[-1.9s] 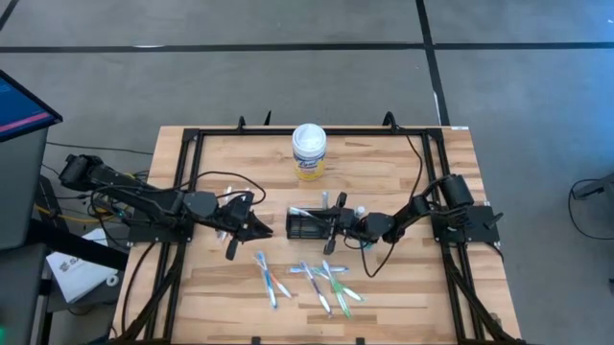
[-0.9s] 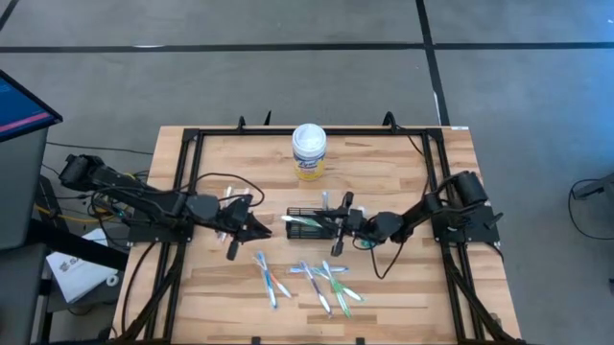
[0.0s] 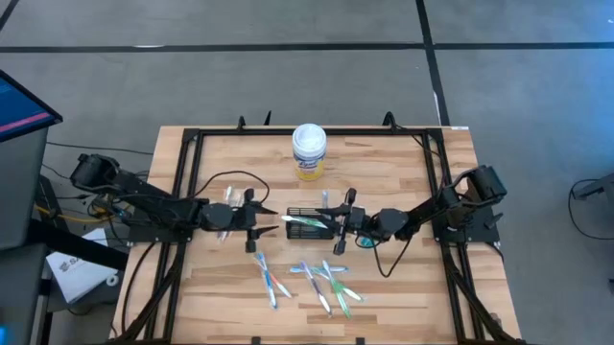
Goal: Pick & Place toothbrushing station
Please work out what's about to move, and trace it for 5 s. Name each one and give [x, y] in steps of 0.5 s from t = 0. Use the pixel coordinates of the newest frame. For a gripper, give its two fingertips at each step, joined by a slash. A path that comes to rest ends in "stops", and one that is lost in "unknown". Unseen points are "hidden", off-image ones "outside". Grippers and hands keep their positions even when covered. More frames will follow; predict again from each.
green and white toothbrush: [304, 221] [304, 221] [303, 221] [302, 219] [305, 219] [309, 219] [316, 218] [325, 219] stops
robot's left gripper: [278, 214]/[279, 226] [280, 212]/[280, 221] [280, 217]/[280, 217] [278, 212]/[278, 212] [284, 209]/[284, 209] [294, 209]/[294, 209] [297, 200]/[297, 202] [302, 203]/[302, 206] [290, 214]/[290, 217] [287, 224]/[286, 227] [287, 224]/[286, 227]
robot's right gripper: [314, 215]/[315, 210] [314, 215]/[315, 210] [314, 215]/[315, 210] [314, 215]/[315, 211] [314, 215]/[315, 211] [314, 215]/[315, 211] [315, 209]/[317, 205] [319, 200]/[321, 195] [343, 198]/[345, 195] [354, 205]/[357, 202] [358, 211]/[364, 204]

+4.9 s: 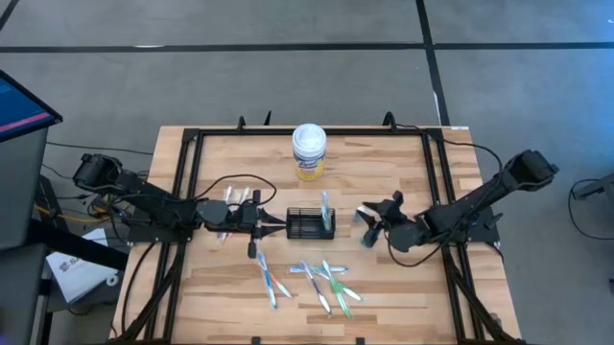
small teal mouthwash bottle: [359, 215] [359, 215] [359, 215] [358, 214] [354, 213] [349, 214] [342, 219] [332, 222] [326, 225] stops
robot's left gripper: [287, 224]/[286, 227] [287, 224]/[286, 227] [287, 224]/[286, 227] [287, 224]/[286, 227] [287, 224]/[286, 227] [287, 223]/[287, 226] [289, 224]/[289, 227] [309, 228]/[309, 234] [312, 219]/[312, 234] [314, 214]/[314, 232] [324, 218]/[324, 237]
robot's right gripper: [357, 210]/[363, 204] [358, 214]/[365, 205] [356, 215]/[362, 208] [357, 210]/[360, 206] [354, 211]/[357, 207] [350, 213]/[352, 208] [346, 218]/[347, 213] [331, 224]/[332, 218] [327, 225]/[328, 219] stops

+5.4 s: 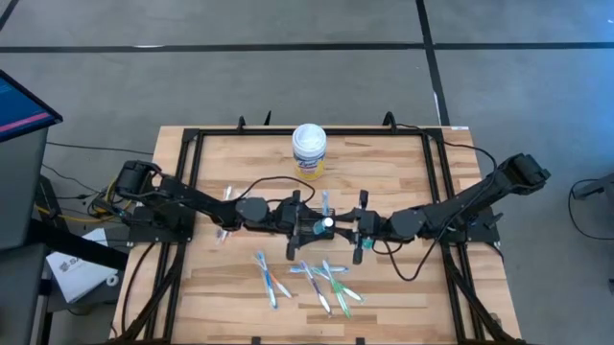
small teal mouthwash bottle: [322, 225] [321, 225] [318, 226] [316, 227] [313, 227] [298, 225] [294, 246] stops
robot's left gripper: [327, 217]/[326, 235] [328, 218]/[327, 234] [328, 221]/[327, 235] [327, 225]/[326, 237] [325, 225]/[324, 237] [307, 221]/[305, 232] [305, 217]/[305, 226] [298, 239]/[298, 241] [295, 240]/[294, 248] [301, 249]/[299, 258] [304, 254]/[302, 261]

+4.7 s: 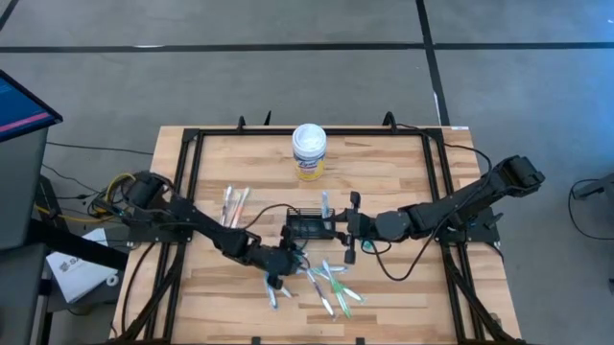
robot's left gripper: [304, 254]/[302, 262] [306, 252]/[303, 260] [307, 252]/[303, 261] [304, 252]/[301, 261] [302, 251]/[299, 259] [291, 246]/[288, 255] [286, 243]/[284, 252] [286, 245]/[284, 253] [288, 246]/[287, 253] [288, 250]/[287, 255] [288, 253]/[287, 258]

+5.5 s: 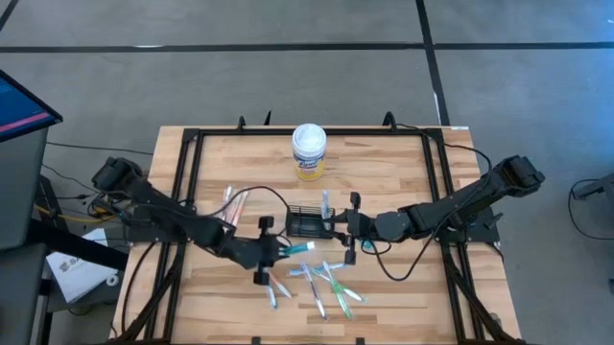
small teal mouthwash bottle: [298, 248] [301, 245] [303, 243] [306, 241] [308, 240] [308, 240] [308, 240] [308, 241] [310, 231] [314, 219] [316, 223]
robot's left gripper: [289, 248]/[289, 253] [290, 241]/[290, 247] [295, 242]/[295, 247] [298, 238]/[298, 244] [300, 241]/[299, 247] [300, 241]/[299, 247] [300, 241]/[299, 247] [298, 235]/[298, 245] [289, 229]/[289, 241] stops
robot's right gripper: [320, 230]/[321, 222] [318, 234]/[319, 226] [319, 239]/[319, 228] [318, 243]/[317, 229] [317, 241]/[317, 229] [318, 244]/[317, 237] [318, 244]/[317, 238] [318, 244]/[317, 237] [319, 234]/[318, 227] [318, 221]/[318, 215] [319, 223]/[319, 217]

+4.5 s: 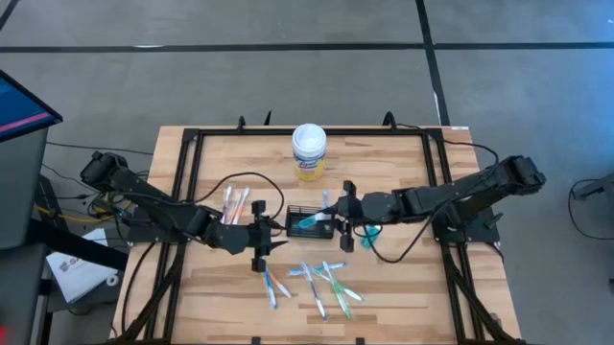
robot's right gripper: [318, 221]/[318, 215] [319, 223]/[319, 217] [312, 220]/[313, 215] [308, 226]/[309, 221] [309, 228]/[310, 222] [309, 230]/[310, 221] [310, 233]/[310, 228] [321, 242]/[322, 237] [353, 239]/[354, 233] [368, 229]/[369, 224] [381, 228]/[383, 224]

